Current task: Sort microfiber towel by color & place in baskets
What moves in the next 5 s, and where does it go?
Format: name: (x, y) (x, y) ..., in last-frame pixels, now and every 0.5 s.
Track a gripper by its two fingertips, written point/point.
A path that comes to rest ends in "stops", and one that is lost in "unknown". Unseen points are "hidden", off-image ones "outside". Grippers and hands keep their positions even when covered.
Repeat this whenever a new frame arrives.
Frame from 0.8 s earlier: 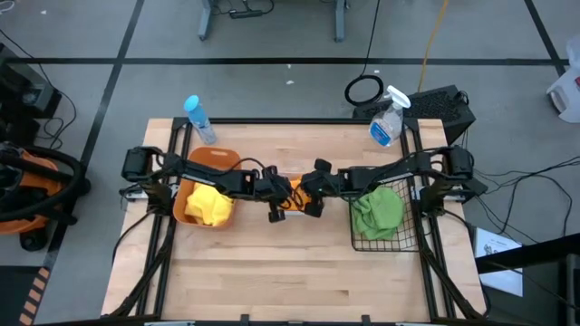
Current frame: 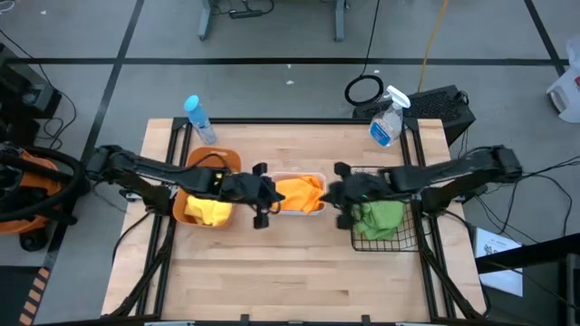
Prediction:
robot's left gripper: (285, 196)/(285, 197) (270, 202)/(270, 203) (257, 194)/(257, 194) (253, 194)/(253, 195) (245, 196)/(245, 197) (238, 198)/(238, 199) (234, 198)/(234, 199) (233, 197)/(233, 198) (233, 194)/(233, 194) stops
robot's right gripper: (317, 198)/(317, 198) (353, 212)/(353, 212) (363, 207)/(363, 207) (363, 208)/(363, 208) (362, 213)/(362, 213) (361, 213)/(361, 213) (366, 214)/(366, 214) (370, 215)/(370, 215) (365, 197)/(365, 197) (364, 192)/(364, 192) (364, 191)/(364, 191)

